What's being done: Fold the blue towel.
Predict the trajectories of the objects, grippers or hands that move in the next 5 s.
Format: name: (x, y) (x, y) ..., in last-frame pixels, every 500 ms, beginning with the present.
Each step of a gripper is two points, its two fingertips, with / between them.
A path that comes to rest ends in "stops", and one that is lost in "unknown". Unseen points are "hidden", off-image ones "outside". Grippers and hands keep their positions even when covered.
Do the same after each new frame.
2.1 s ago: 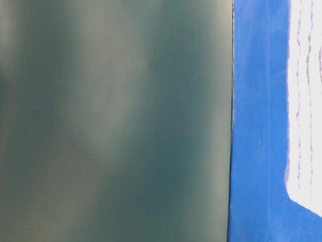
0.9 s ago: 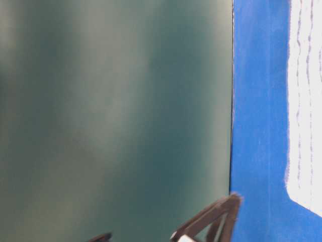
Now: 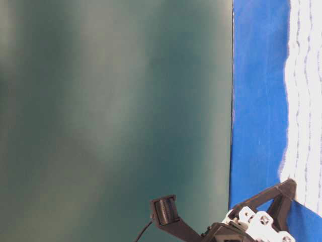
white towel with blue stripes: (304, 107) (304, 109) (286, 111) (294, 112) (312, 119) hidden hidden hidden hidden hidden hidden
left gripper: (294, 183)/(290, 180) (299, 194)/(296, 192) (262, 198)/(258, 195) (284, 218)/(279, 214) outside outside outside (321, 219)/(312, 201) (321, 219)/(321, 201) (321, 213)/(321, 199) (321, 206)/(321, 197)

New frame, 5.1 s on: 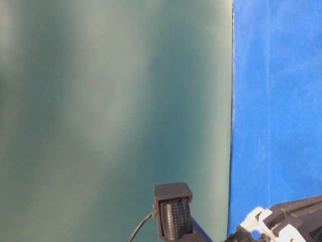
white towel with blue stripes: hidden (309, 146) (271, 124) (265, 101) (271, 72) (274, 35) (269, 14) hidden (292, 35) (287, 68) (291, 77)
left gripper: (321, 205)/(321, 197) (306, 207)/(301, 201) (245, 206)/(240, 200) (244, 162)/(238, 156) (256, 87)/(249, 81) (256, 13)/(249, 9) (248, 0)/(241, 0) outside (314, 18)/(310, 16) (321, 51)/(321, 46) (291, 81)/(290, 75)
right gripper: outside outside outside outside outside (172, 43)/(174, 40) (166, 25)/(168, 22) outside (203, 84)/(205, 81) (204, 98)/(207, 95) (194, 82)/(198, 79)

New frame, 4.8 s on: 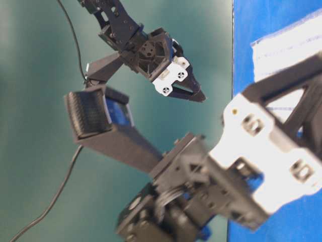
white towel with blue stripes: (292, 77) (290, 78) (289, 79) (289, 79) (289, 79) (289, 79) (289, 79) (289, 79) (287, 78) (280, 74) (274, 73)
left gripper: (321, 58)/(321, 52) (242, 118)/(239, 113) (182, 162)/(176, 157) (195, 145)/(190, 141) (209, 128)/(205, 125) (225, 114)/(221, 112) (251, 112)/(247, 109) (260, 111)/(256, 108) (255, 109)/(251, 106) (238, 105)/(235, 103) (228, 104)/(225, 101)
right gripper: (202, 101)/(206, 98) (180, 51)/(185, 48) (167, 14)/(173, 10) (185, 25)/(190, 22) (203, 36)/(207, 34) (223, 47)/(226, 44) (249, 55)/(251, 51) (258, 58)/(261, 54) (254, 57)/(256, 54) (236, 54)/(238, 51) (221, 45)/(224, 43)

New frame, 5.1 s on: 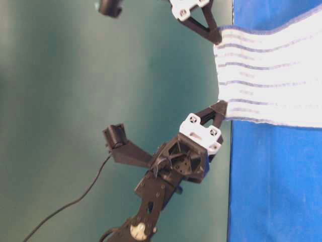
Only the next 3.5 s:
white towel with blue stripes: (273, 73) (277, 67) (291, 65) (304, 67) (307, 68) stops
left gripper: (226, 103)/(223, 101) (250, 102)/(246, 99) (280, 104)/(275, 101) (311, 104)/(308, 101) (321, 107)/(321, 103) (276, 128)/(265, 121) outside outside
right gripper: (218, 44)/(221, 41) (232, 18)/(236, 16) (261, 3)/(266, 2) outside (301, 3)/(306, 0) (255, 3)/(260, 0) outside outside

